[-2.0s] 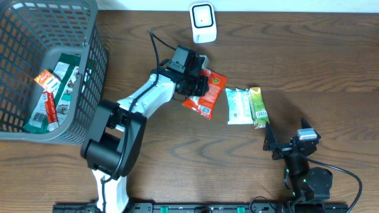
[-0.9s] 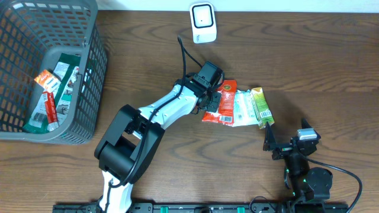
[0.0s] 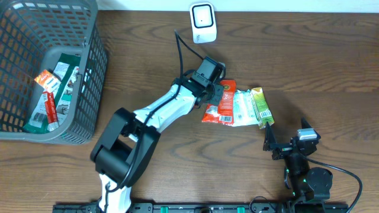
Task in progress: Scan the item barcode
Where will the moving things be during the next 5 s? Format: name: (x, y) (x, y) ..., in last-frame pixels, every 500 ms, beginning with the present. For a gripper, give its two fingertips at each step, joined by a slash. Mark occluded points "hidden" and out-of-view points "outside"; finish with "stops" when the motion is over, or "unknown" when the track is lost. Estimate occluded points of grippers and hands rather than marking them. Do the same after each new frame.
robot's left gripper: (213, 91)/(215, 92) (212, 93)/(214, 94) (188, 64)/(201, 68) (47, 42)/(68, 30) (26, 73)/(42, 59) (31, 82)/(45, 69) (35, 87)/(44, 76) (42, 94)/(50, 83) (43, 88)/(51, 77) (43, 88)/(50, 77) (47, 92)/(54, 81)

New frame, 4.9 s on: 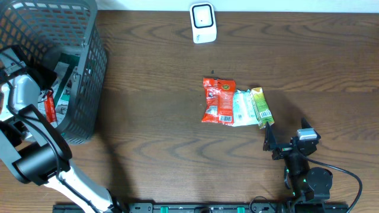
small orange box: hidden hidden hidden (40, 53) (128, 77) (171, 84) (186, 91) (191, 99) stops
robot's left gripper: (44, 88)/(50, 79) (49, 88)/(53, 82) (40, 78)/(42, 76) (31, 65)/(33, 62) (132, 85)/(135, 84) (171, 94)/(174, 94) (186, 100)/(189, 101) (188, 103)/(190, 104) (189, 104)/(191, 105) (191, 105)/(194, 106) (193, 107)/(198, 110)

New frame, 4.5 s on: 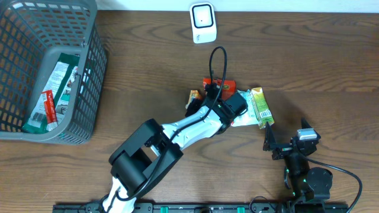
robot's left gripper: (191, 105)/(194, 106) (193, 107)/(198, 110) (197, 108)/(198, 108) (187, 100)/(188, 101) (186, 101)/(187, 102) (185, 103)/(187, 104) (183, 102)/(189, 106) (184, 99)/(194, 106) (176, 76)/(197, 80) (176, 91)/(197, 95) (181, 101)/(190, 103)

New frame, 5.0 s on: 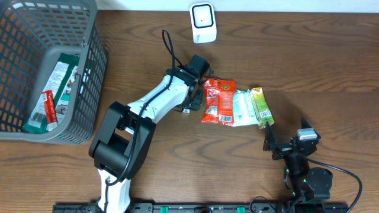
small orange box: (187, 101) hidden hidden hidden (197, 103) stops
robot's left gripper: (181, 101)/(190, 103) (188, 103)/(191, 104) (191, 104)/(198, 105) (186, 104)/(203, 107) (151, 53)/(174, 52) (34, 58)/(56, 44) (23, 95)/(42, 80) (31, 111)/(50, 99) (41, 121)/(61, 108) (51, 117)/(63, 109) (58, 114)/(63, 110)

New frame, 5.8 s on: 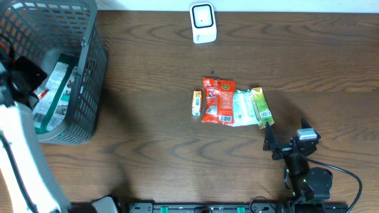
red stick sachet: (27, 75) (118, 71) (166, 93) (183, 103) stops
large green 3M packet: (56, 95) (56, 95) (56, 95) (56, 95) (56, 95) (56, 95) (56, 95) (56, 95) (56, 95) (47, 81) (38, 67)
robot's left gripper: (29, 77)/(31, 76) (120, 77)/(123, 76) (181, 100)/(183, 100) (179, 103)/(184, 103) (173, 103)/(188, 103) (102, 51)/(128, 45) (6, 68)/(35, 51) (34, 81)/(60, 73) (54, 98)/(78, 90) (60, 96)/(76, 92) (64, 91)/(66, 91)

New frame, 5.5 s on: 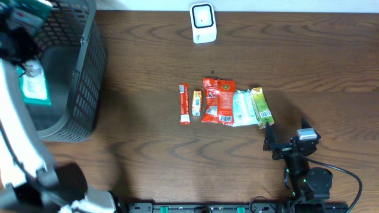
large green 3M packet: (30, 53) (67, 52) (152, 82) (153, 95) (155, 105) stops
robot's left gripper: (19, 51)/(21, 50) (68, 52)/(70, 52) (151, 86)/(152, 86) (162, 97)/(164, 96) (155, 95)/(173, 91) (136, 85)/(159, 82) (120, 86)/(148, 81) stops

